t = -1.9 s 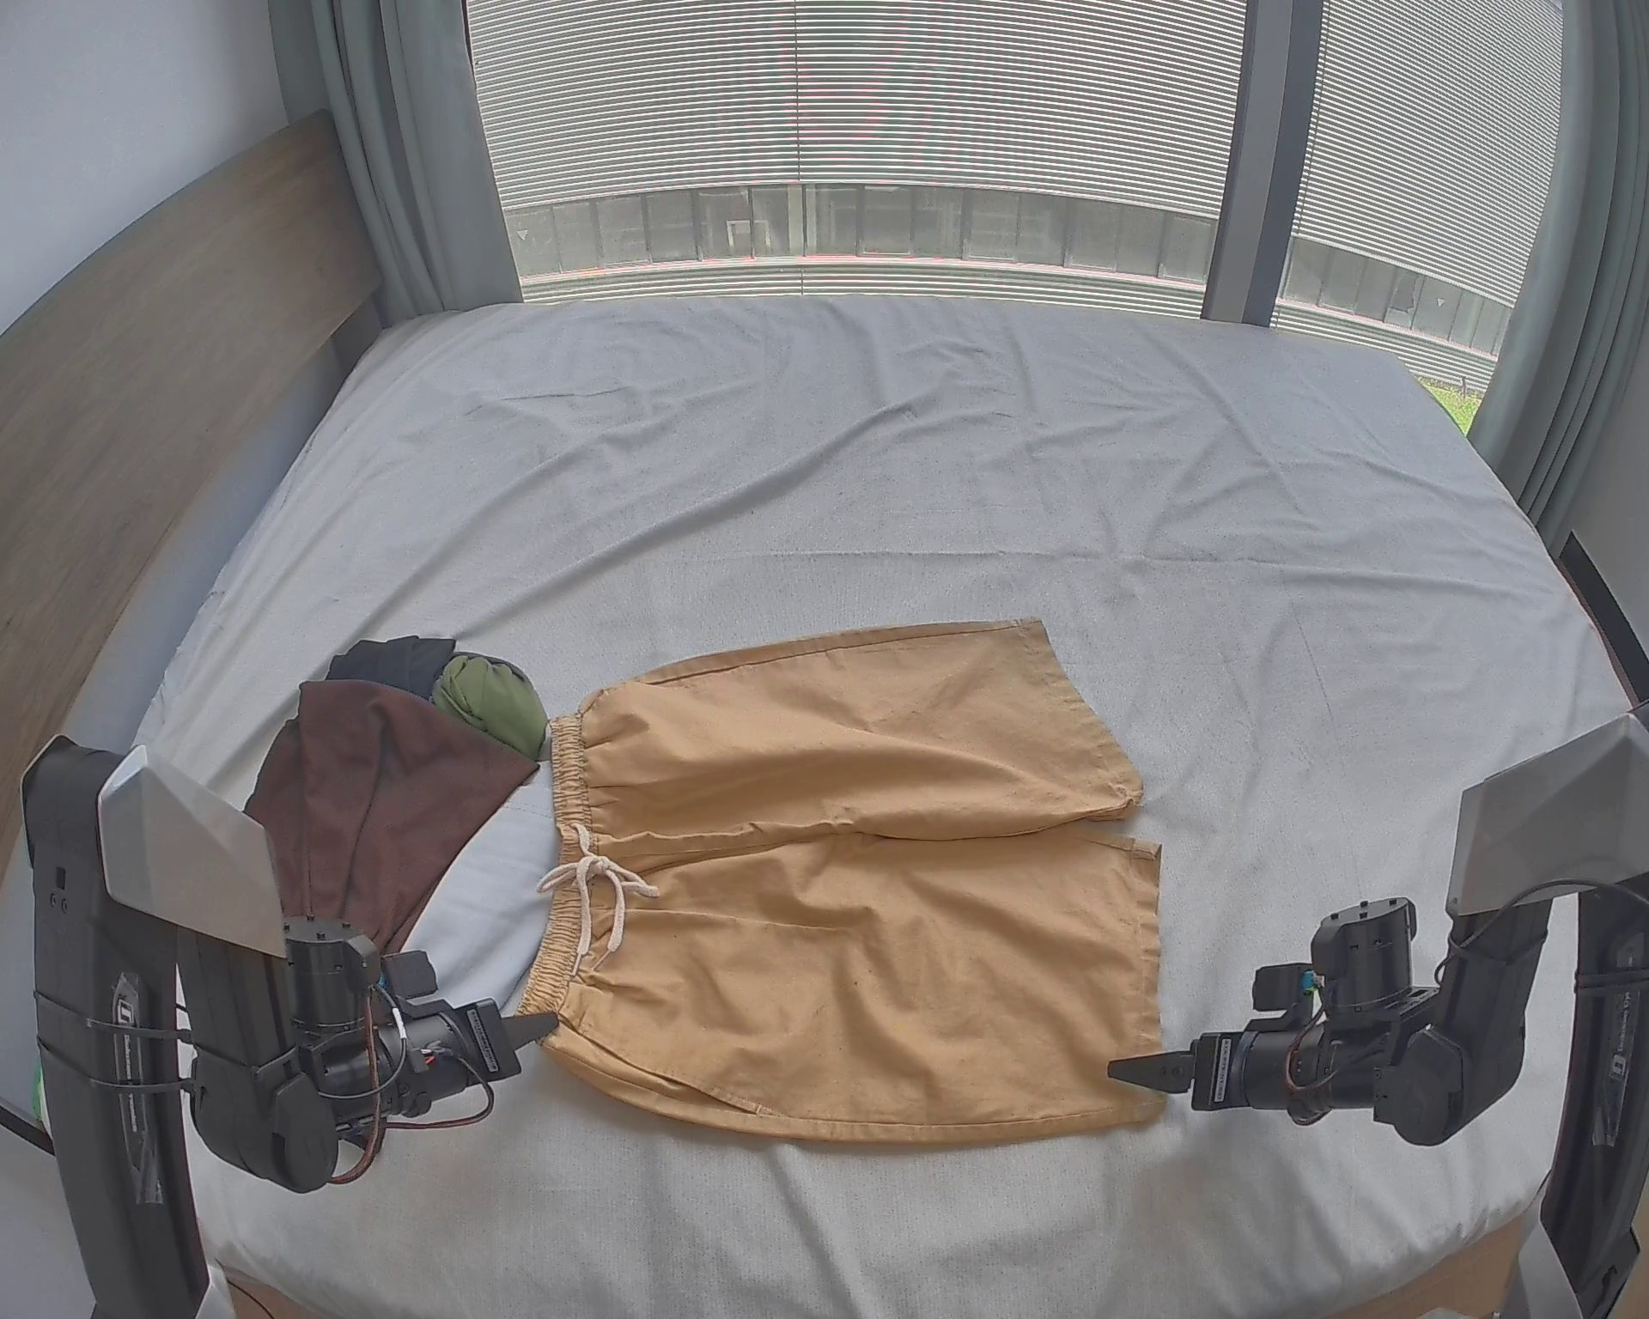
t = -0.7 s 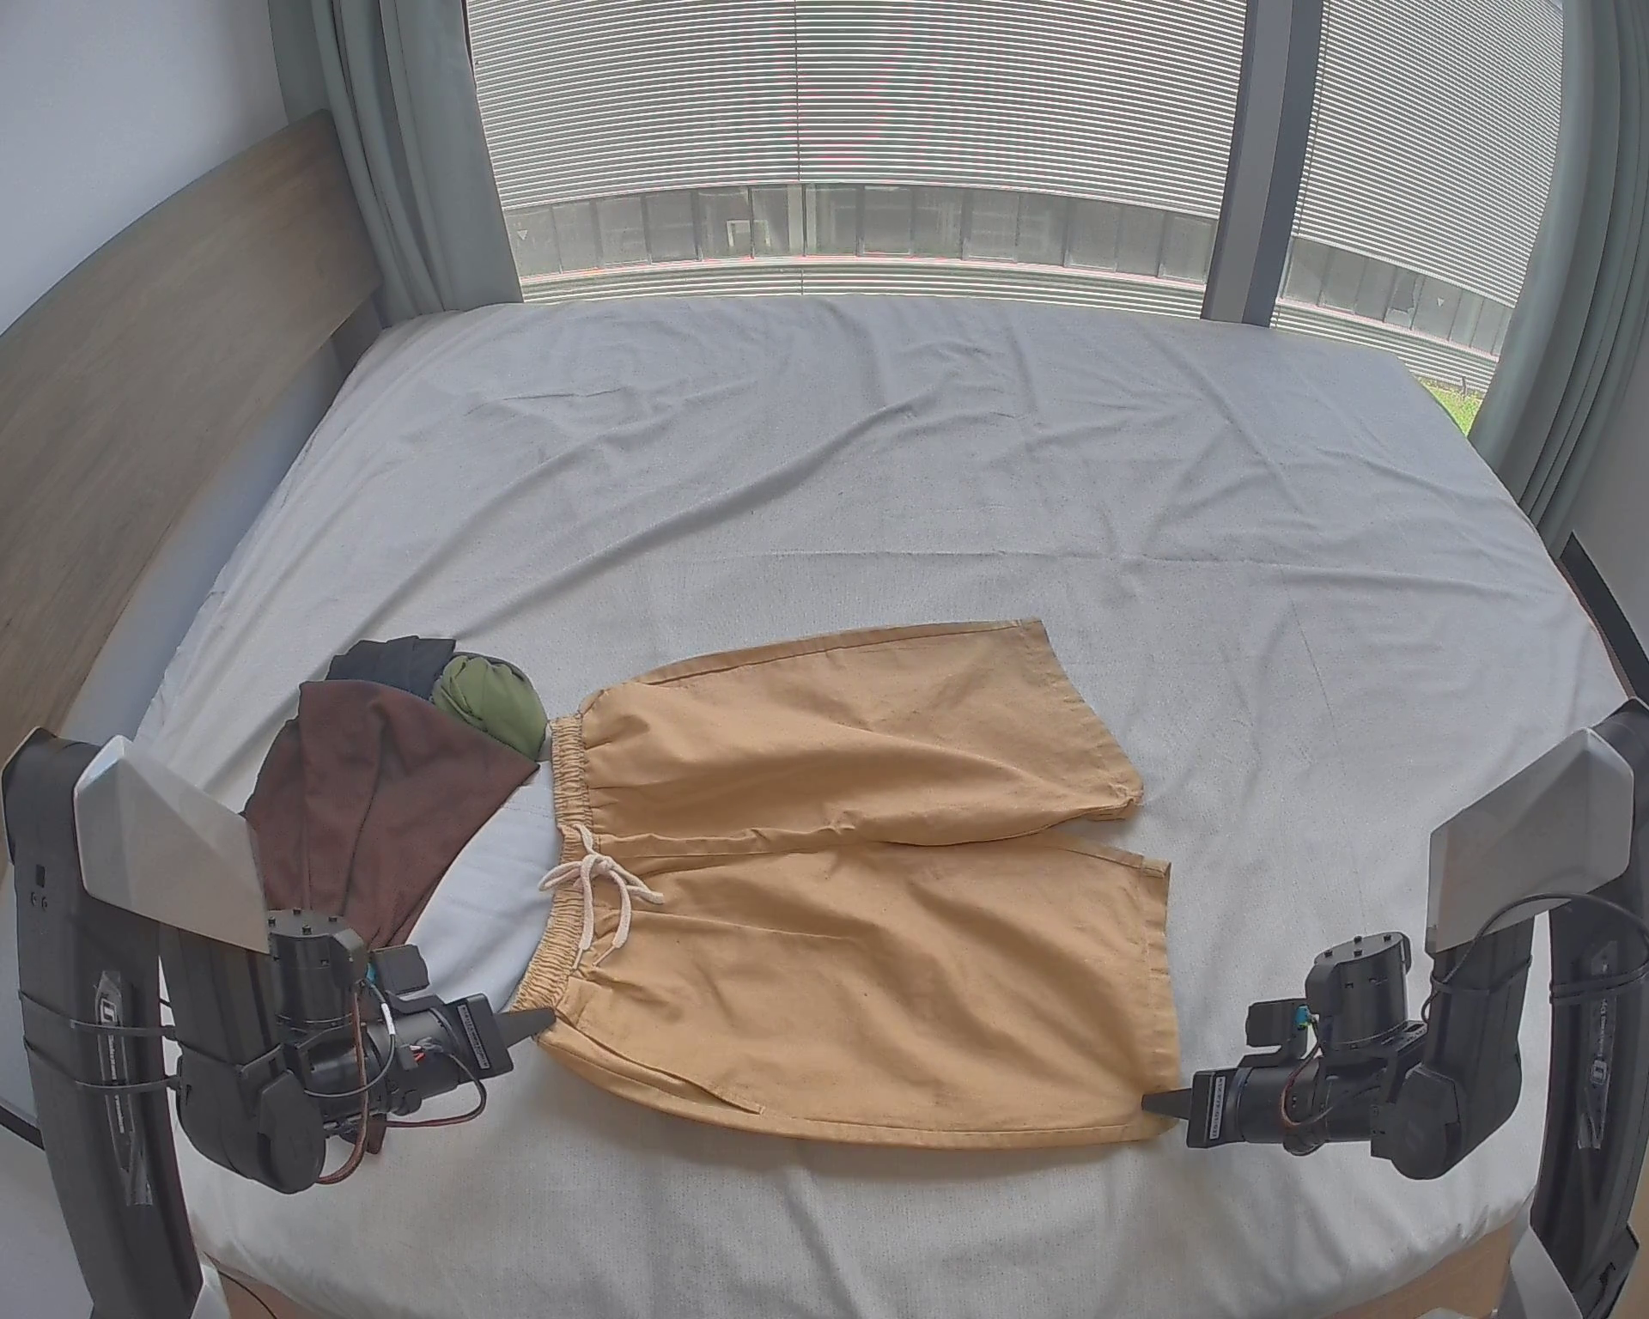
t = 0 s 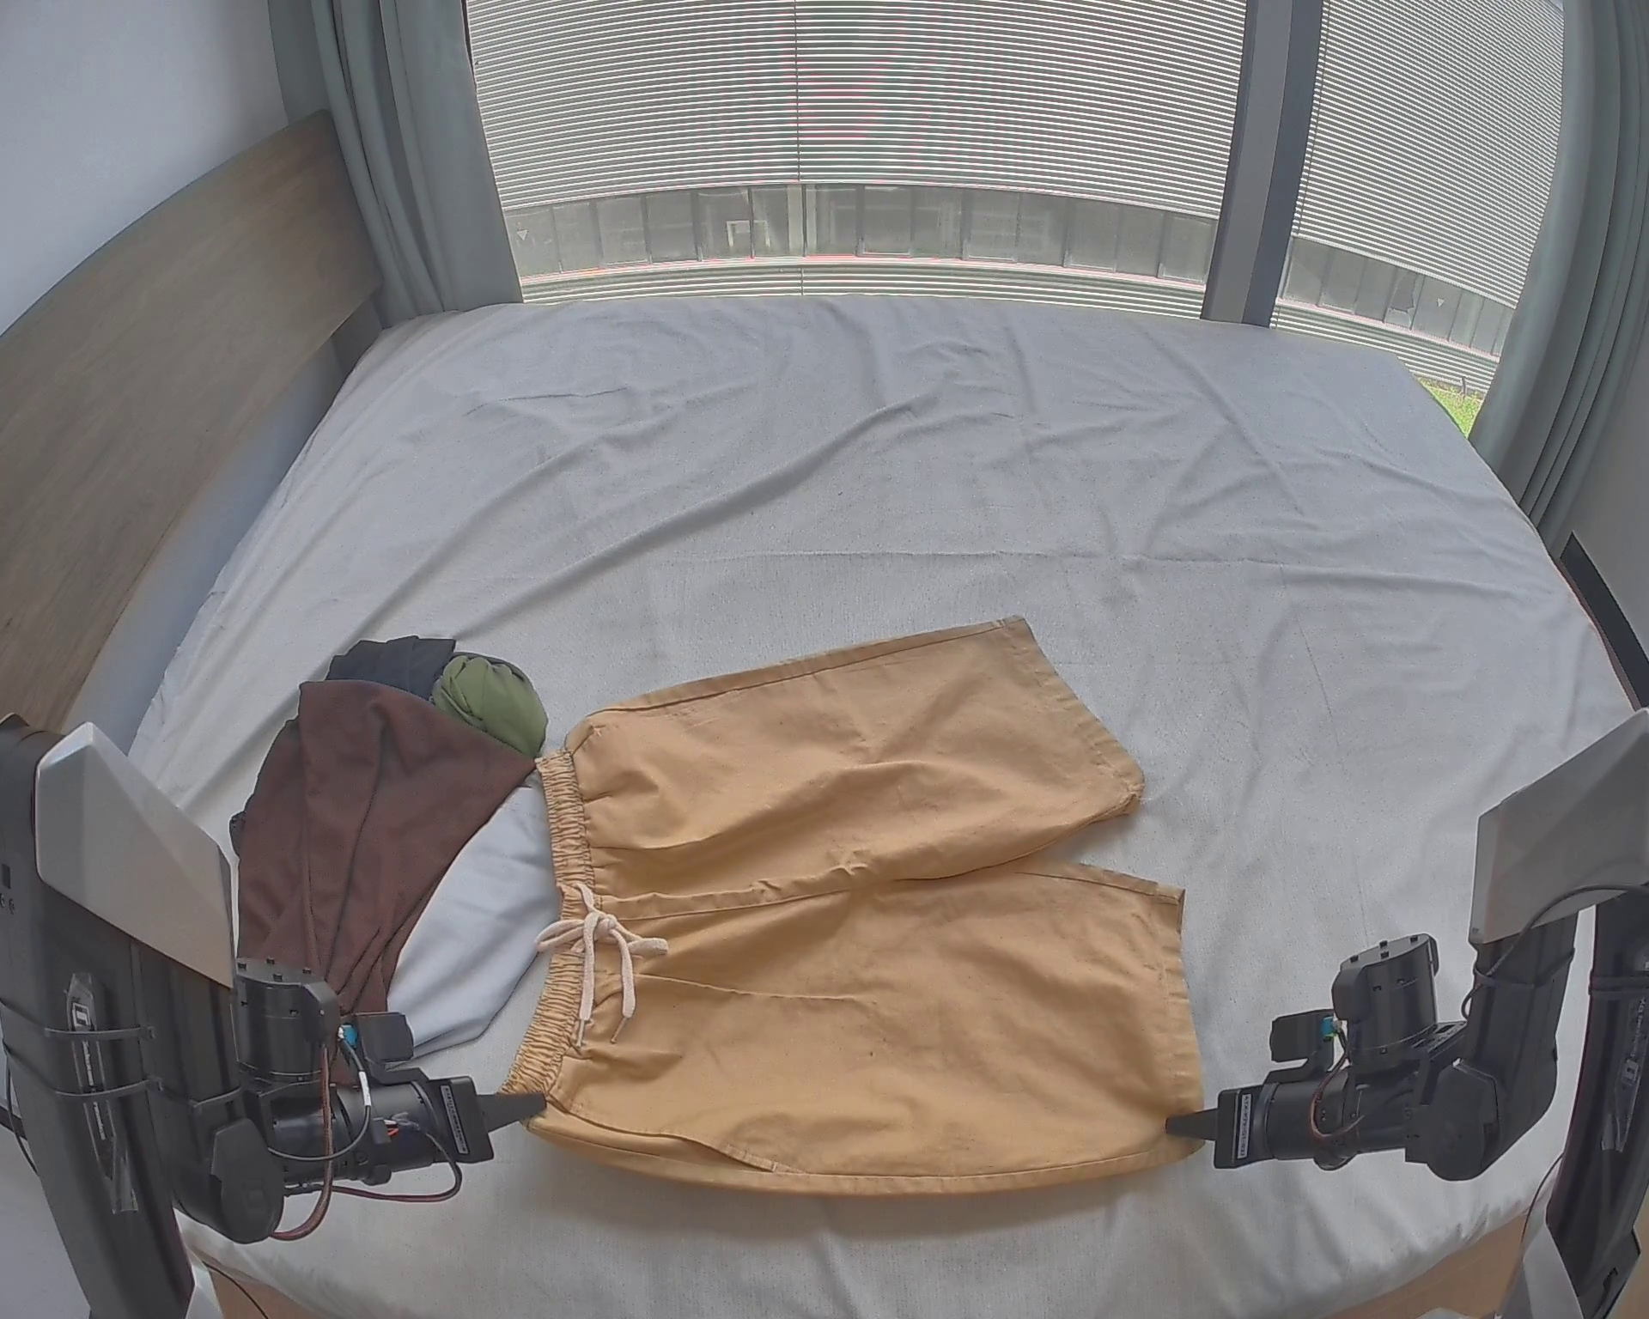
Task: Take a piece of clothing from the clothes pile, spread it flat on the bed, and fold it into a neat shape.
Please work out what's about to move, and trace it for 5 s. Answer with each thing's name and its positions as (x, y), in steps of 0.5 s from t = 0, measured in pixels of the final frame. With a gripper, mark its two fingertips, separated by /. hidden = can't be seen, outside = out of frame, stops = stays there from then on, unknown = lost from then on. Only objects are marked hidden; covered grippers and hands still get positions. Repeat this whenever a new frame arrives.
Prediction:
tan shorts: (863, 922) (861, 891) (859, 860) (858, 826) (862, 807) (863, 798) (861, 789) (858, 781) (849, 776) stops
robot's left gripper: (534, 1098)/(541, 1098) (535, 1098)/(541, 1098) (536, 932)/(542, 931) (540, 849)/(545, 848) (544, 849)/(550, 848) (538, 828)/(543, 826) (532, 810)/(537, 807) (529, 793)/(534, 789) (526, 777)/(532, 774) (522, 776)/(527, 772) (504, 793)/(558, 750)
robot's right gripper: (1171, 1118)/(1175, 1117) (1179, 1114)/(1183, 1114) (1182, 989)/(1185, 989) (1179, 856)/(1182, 857) (1194, 777)/(1198, 778) (1193, 745)/(1196, 746) (1183, 677)/(1187, 679) (1158, 651)/(1161, 653) (1125, 628)/(1128, 630) (1095, 629)/(1098, 630) (1064, 598)/(1113, 625)

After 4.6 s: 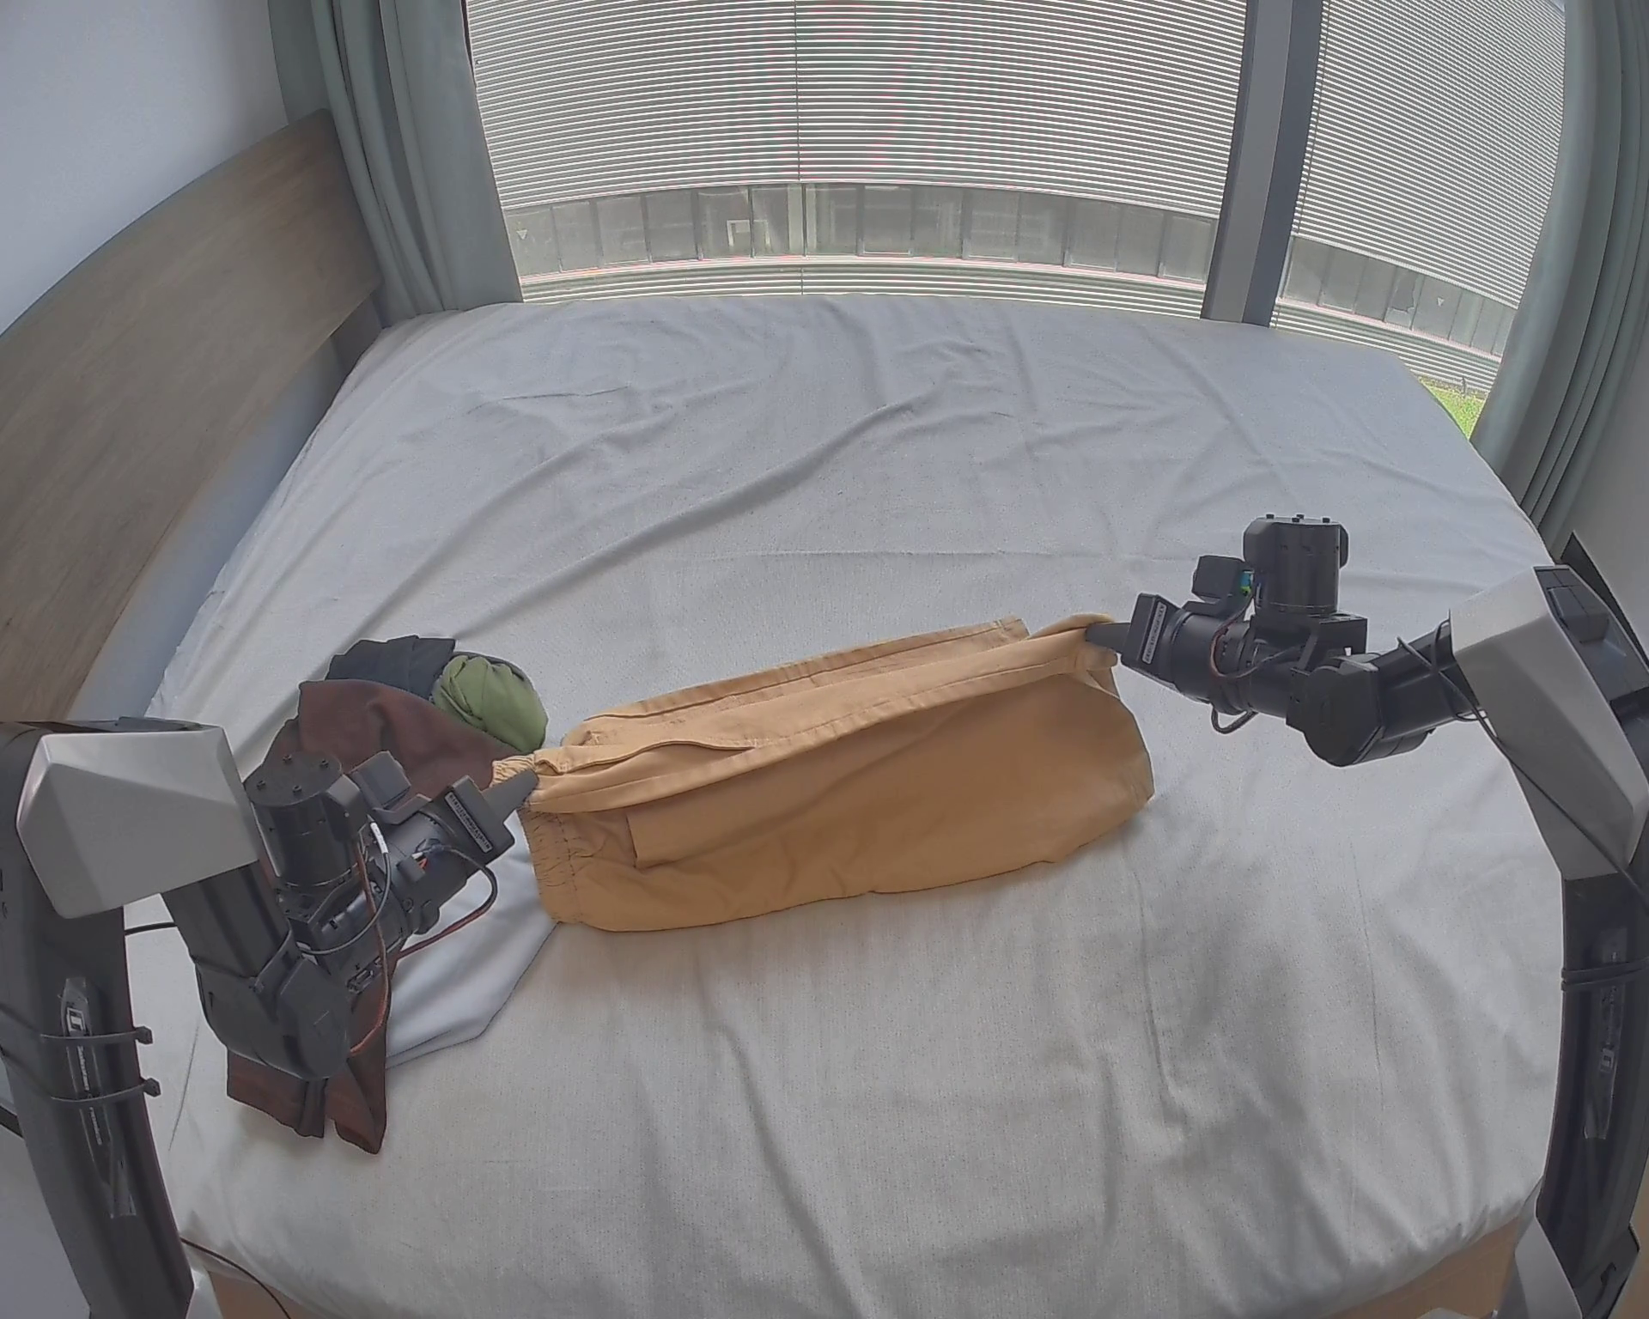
robot's left gripper: (523, 778)/(528, 774) (494, 784)/(553, 732) (484, 770)/(543, 716) (481, 755)/(540, 701) (487, 745)/(548, 690) (488, 751)/(550, 698) stops
robot's right gripper: (1093, 627)/(1096, 629) (1058, 585)/(1122, 624) (1069, 611)/(1139, 653) (1072, 655)/(1146, 697) (1084, 672)/(1156, 713) (1058, 756)/(1130, 789) (1053, 795)/(1125, 827) (1038, 793)/(1110, 823) (999, 771)/(1069, 808) (986, 762)/(1055, 797) (1016, 796)/(1022, 799)

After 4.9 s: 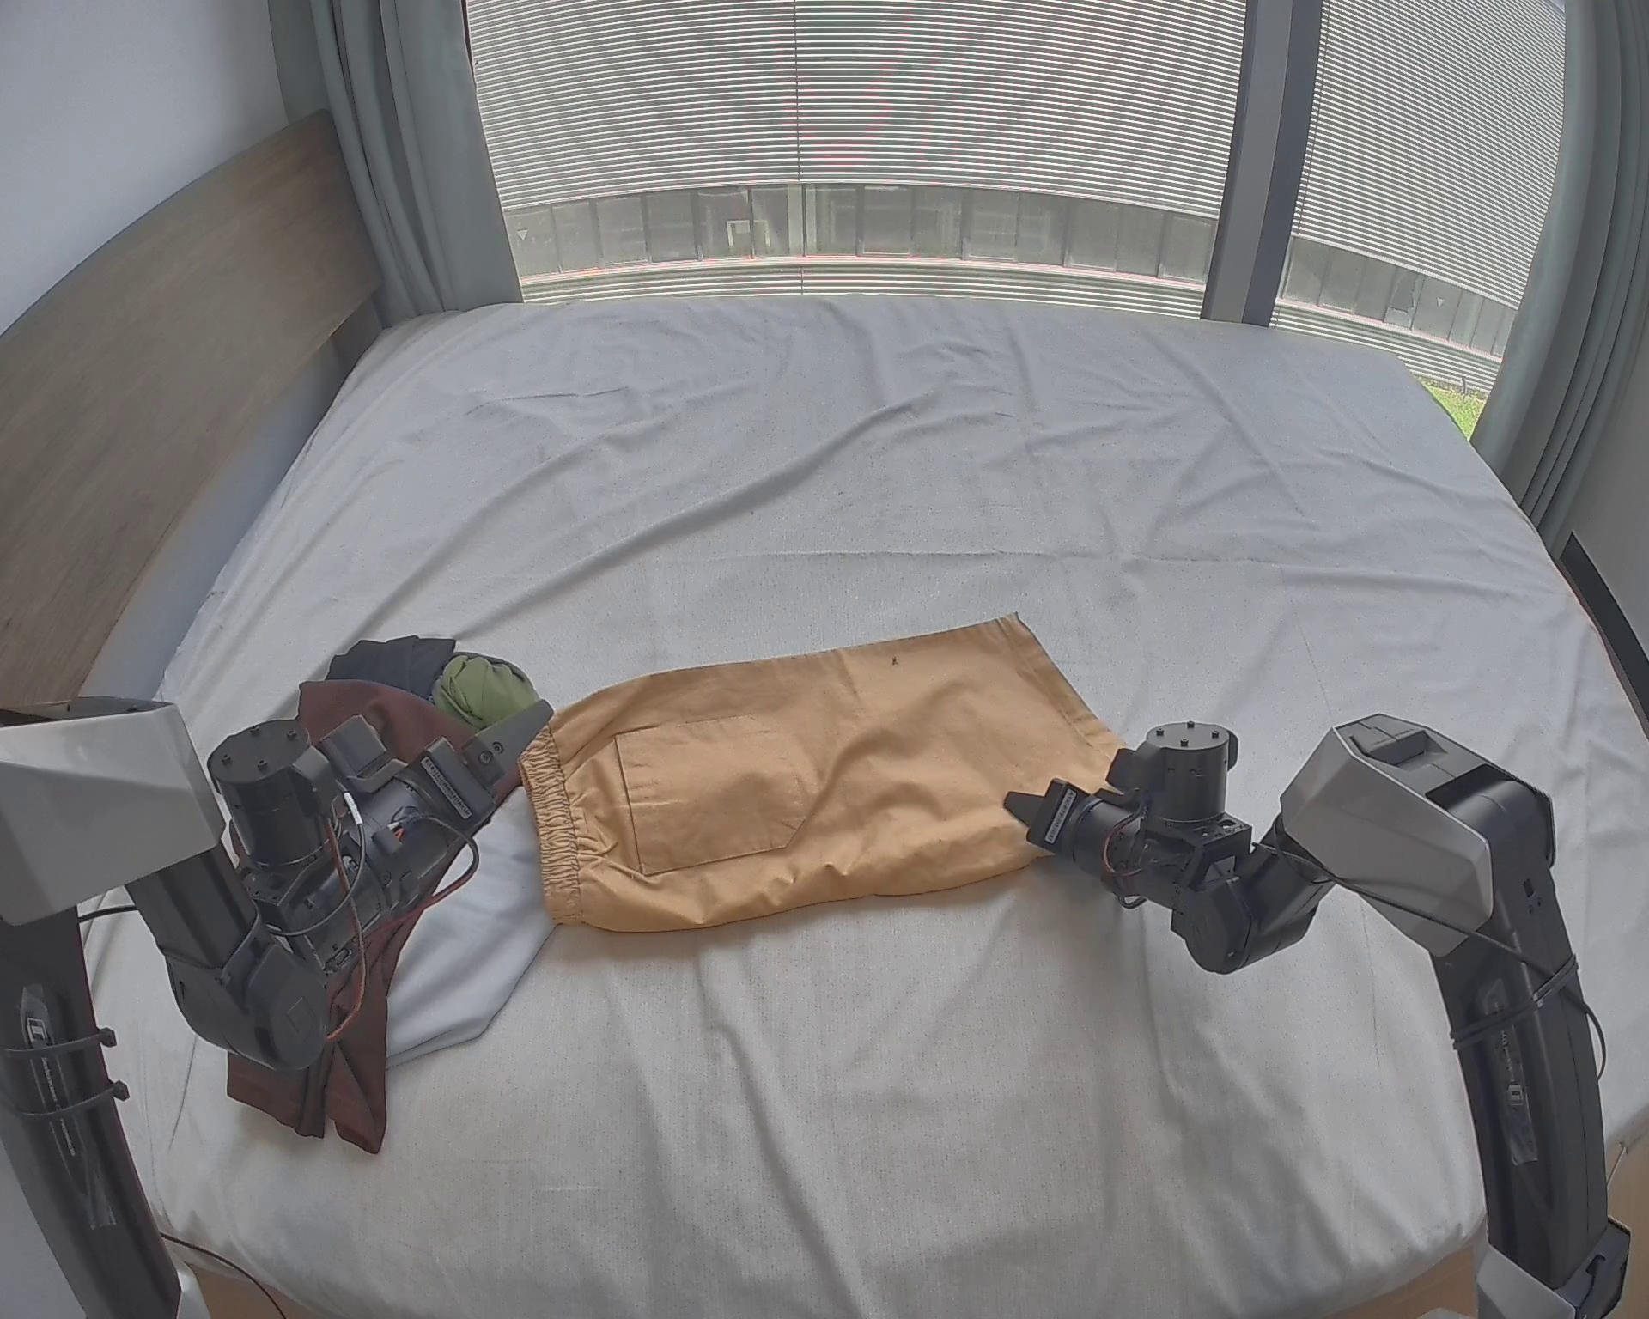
tan shorts: (840, 775) (864, 809) (888, 843) (911, 873) (934, 899) (948, 915) stops
robot's left gripper: (481, 760)/(545, 709) (482, 762)/(545, 712) (485, 766)/(548, 716) (483, 766)/(546, 716) (489, 773)/(552, 724) (533, 820)/(599, 777) (571, 879)/(645, 848) (612, 931)/(690, 904) (627, 955)/(706, 927) (664, 946)/(736, 904) (679, 921)/(711, 901)
robot's right gripper: (1009, 792)/(1028, 801) (1031, 798)/(1036, 800) (1072, 868)/(1077, 869) (1118, 957)/(1124, 958) (1127, 987)/(1139, 987) (1057, 1098)/(1150, 1087) (1002, 1017)/(1085, 989) (1097, 872)/(1171, 860) (1116, 852)/(1185, 844) stops

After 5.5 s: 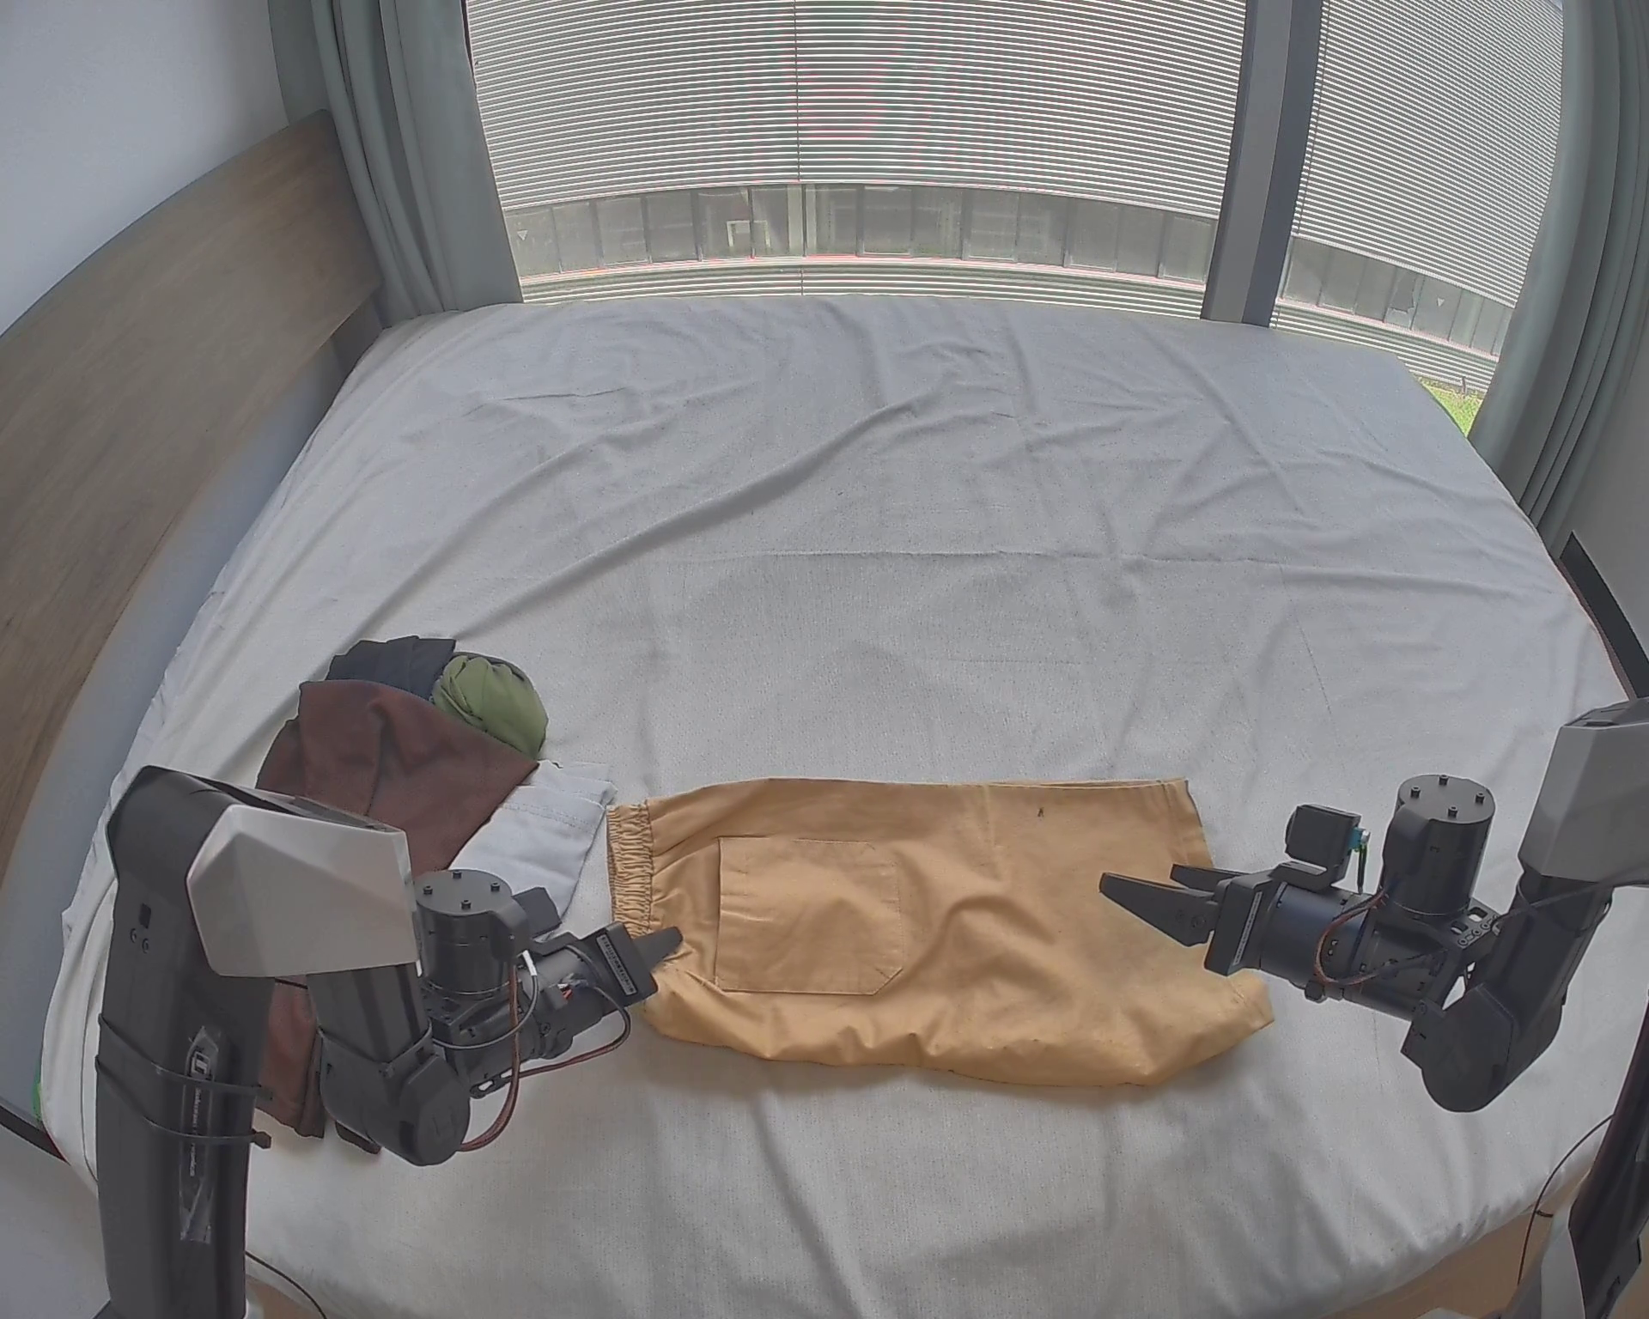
tan shorts: (940, 927) (889, 932) (837, 937) (815, 939) (848, 942) (881, 943) (906, 945) (926, 945) (938, 952) stops
robot's left gripper: (665, 936)/(676, 930) (582, 913)/(593, 907) (530, 907)/(540, 900) (508, 893)/(518, 887) (632, 859)/(645, 854) (728, 848)/(742, 844) (814, 856)/(829, 853) (888, 863)/(904, 861) (944, 891)/(961, 890) (951, 906)/(967, 905) (914, 904)/(1021, 896)
robot's right gripper: (1108, 873)/(1178, 863) (1093, 897)/(1164, 885) (1075, 911)/(1147, 895) (1066, 925)/(1138, 908) (1076, 900)/(1147, 881) (1091, 873)/(1161, 856) (1107, 845)/(1175, 831) (1140, 805)/(1207, 796) stops

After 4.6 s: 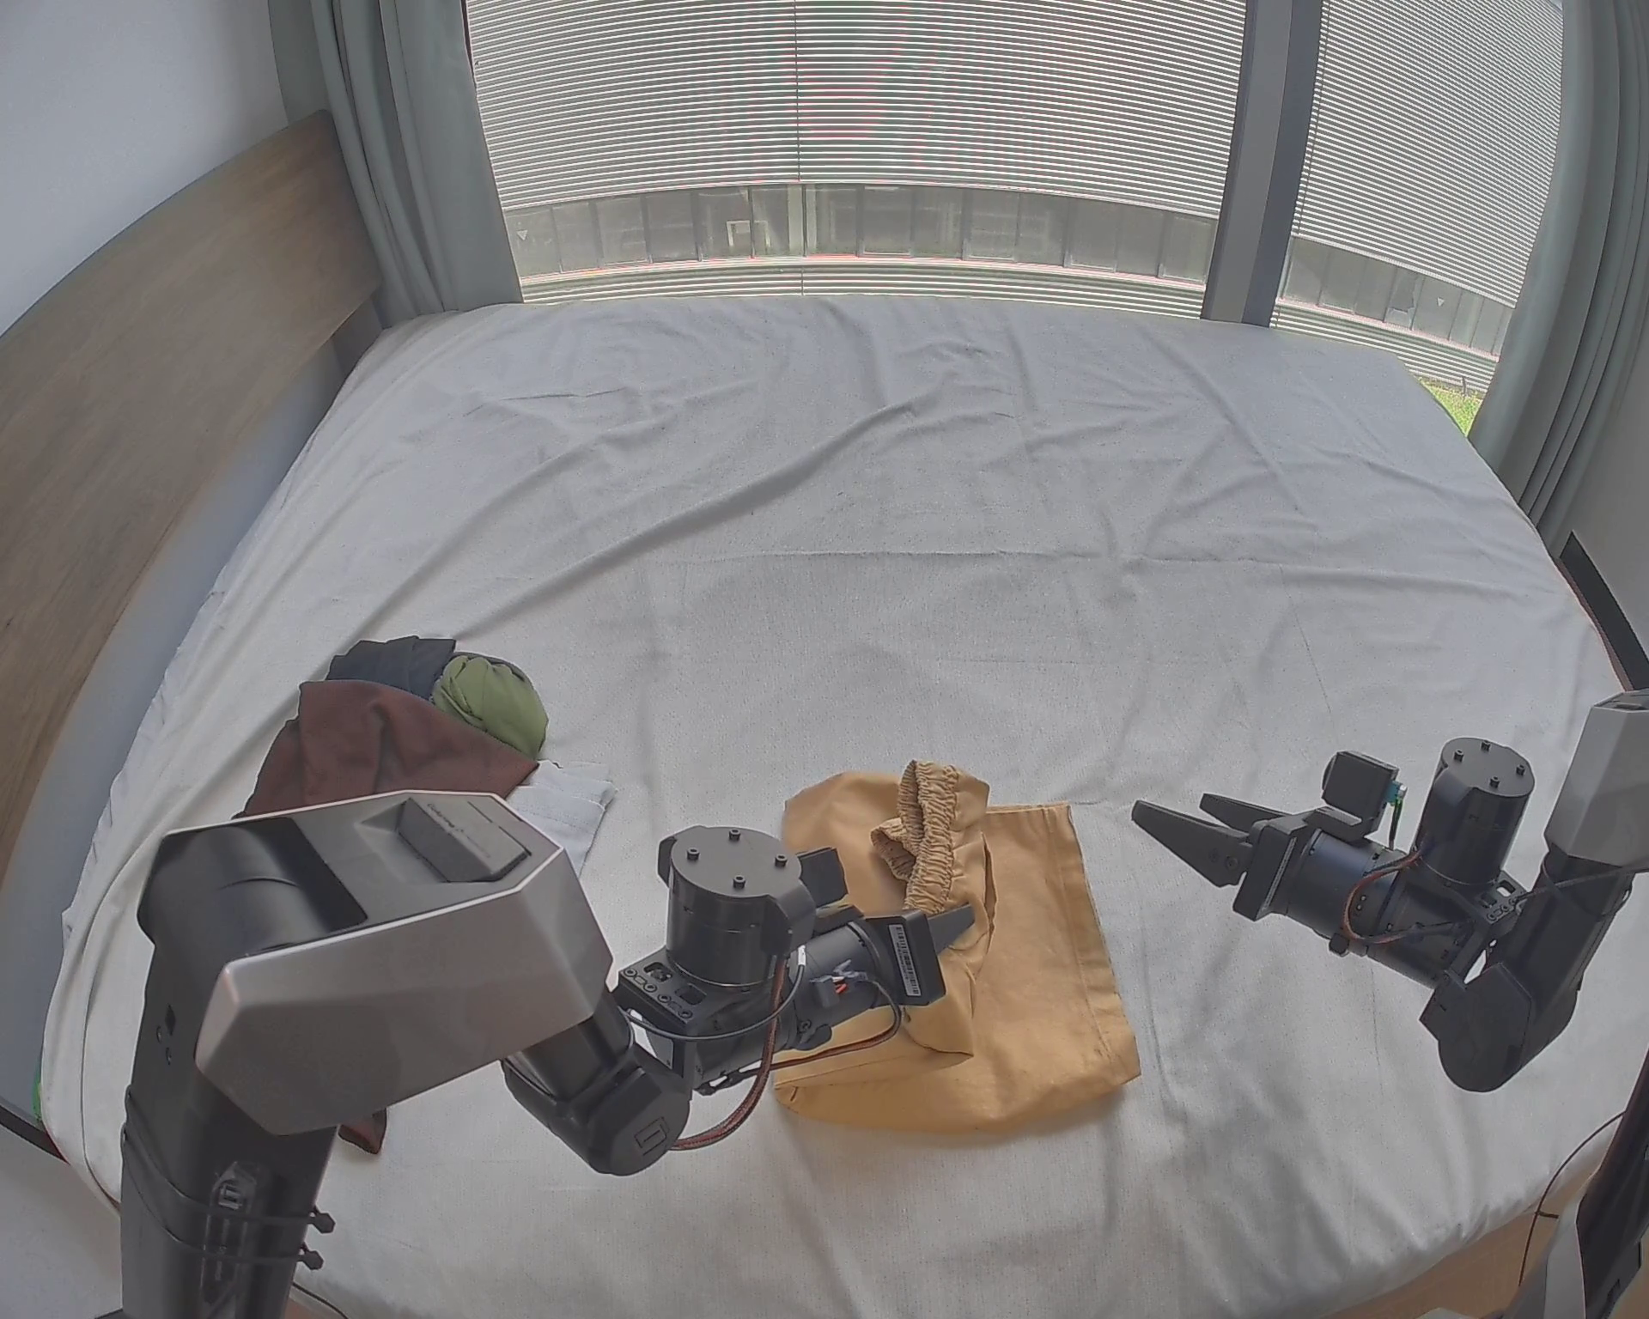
robot's left gripper: (949, 908)/(967, 907) (909, 901)/(1017, 893) (863, 902)/(974, 892) (711, 865)/(812, 851) (585, 859)/(680, 860) (577, 877)/(673, 879) (582, 896)/(680, 902) (583, 896)/(681, 904) (586, 896)/(684, 903) (586, 892)/(684, 899) (555, 867)/(650, 870)
robot's right gripper: (1142, 801)/(1208, 793) (1142, 803)/(1208, 795) (1135, 827)/(1202, 817) (1111, 882)/(1181, 868) (1093, 963)/(1164, 949) (1074, 1019)/(1146, 1008) (1060, 1040)/(1133, 1030) (1026, 1040)/(1102, 1031) (1005, 1036)/(1079, 1033) (1031, 1026)/(1044, 1026) (983, 978)/(994, 978)

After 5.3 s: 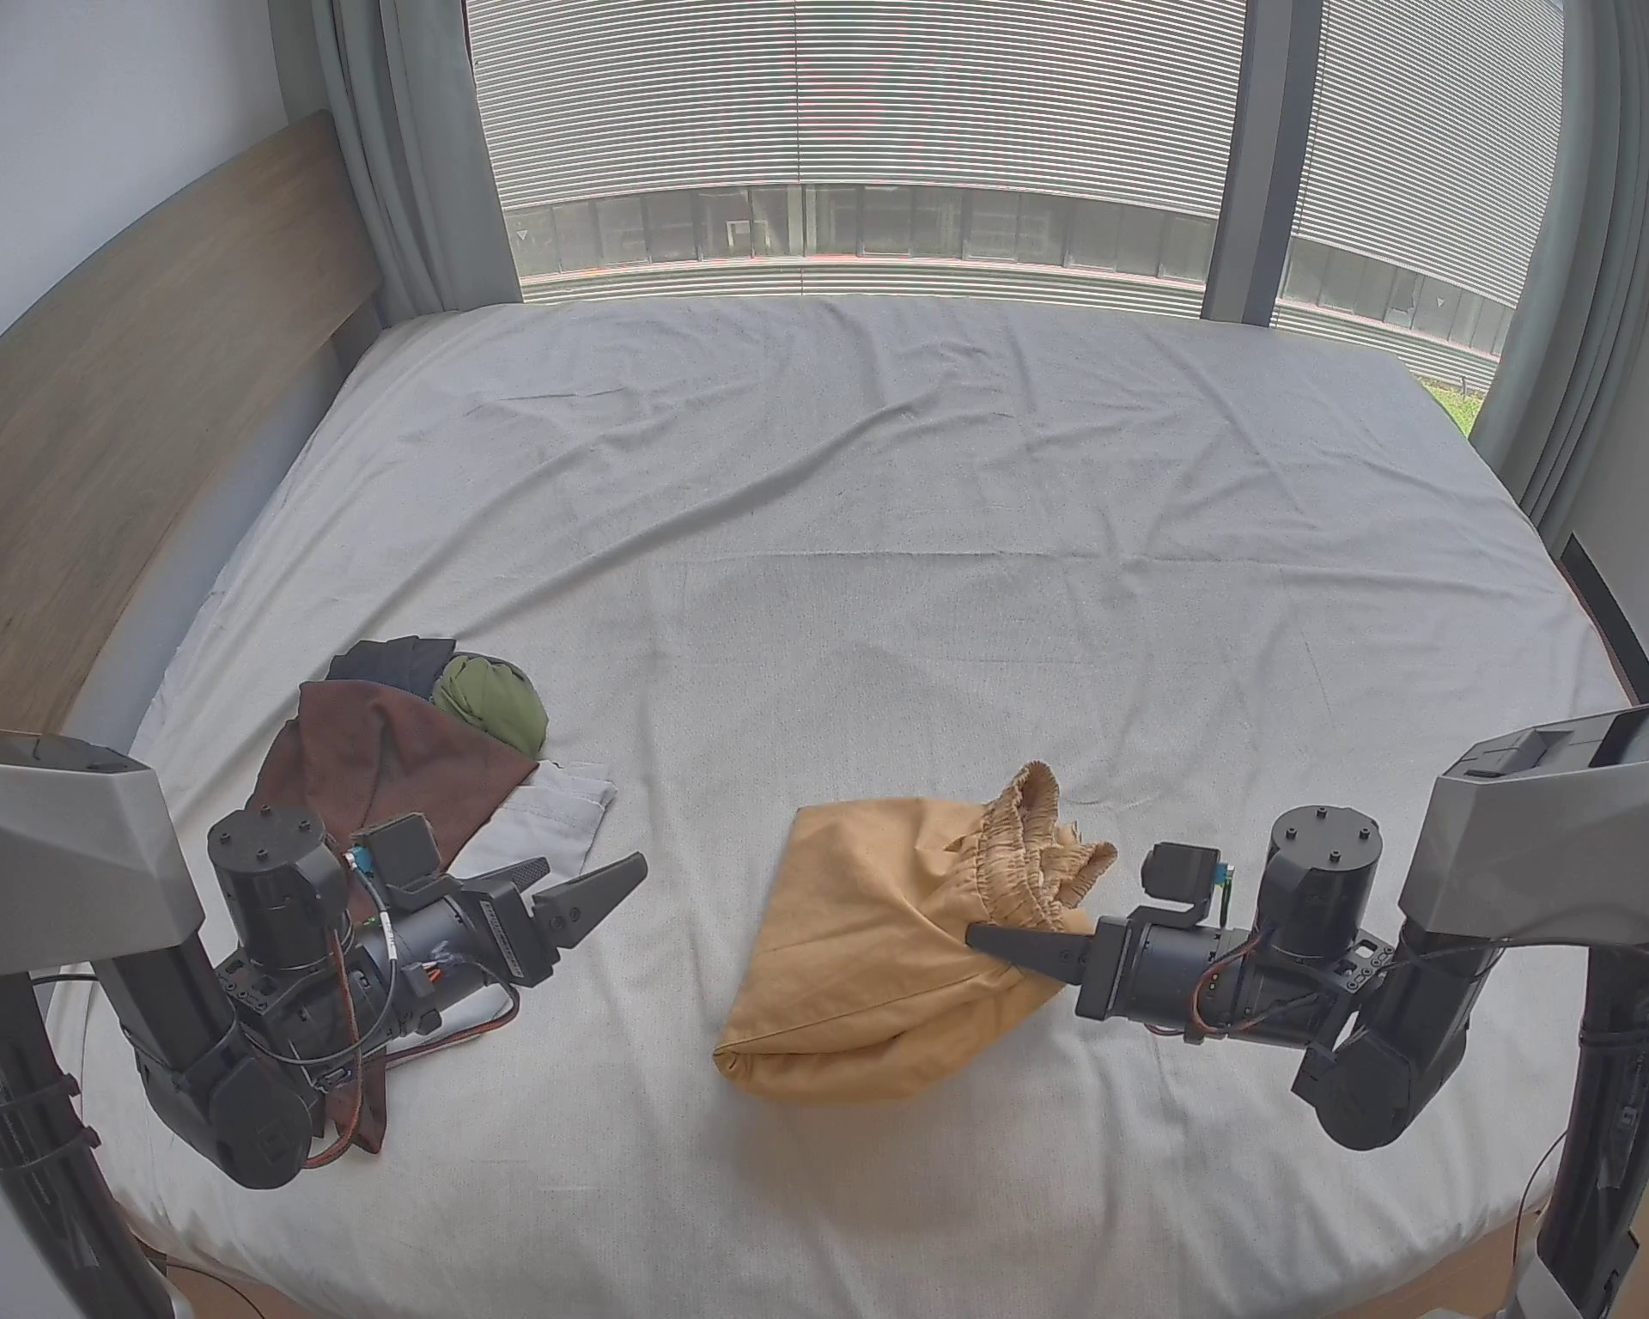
tan shorts: (897, 940) (884, 889) (871, 765) (864, 703) (857, 641) (853, 643) (876, 743) (889, 788) (895, 799) stops
robot's right gripper: (973, 928)/(982, 928) (955, 825)/(964, 827) (927, 678)/(937, 684) (922, 547)/(931, 556) (907, 554)/(916, 562) (891, 546)/(900, 553) (950, 723)/(960, 727) (980, 824)/(989, 826) (969, 852)/(1013, 861) (970, 956)/(1036, 954) (892, 887)/(958, 880)

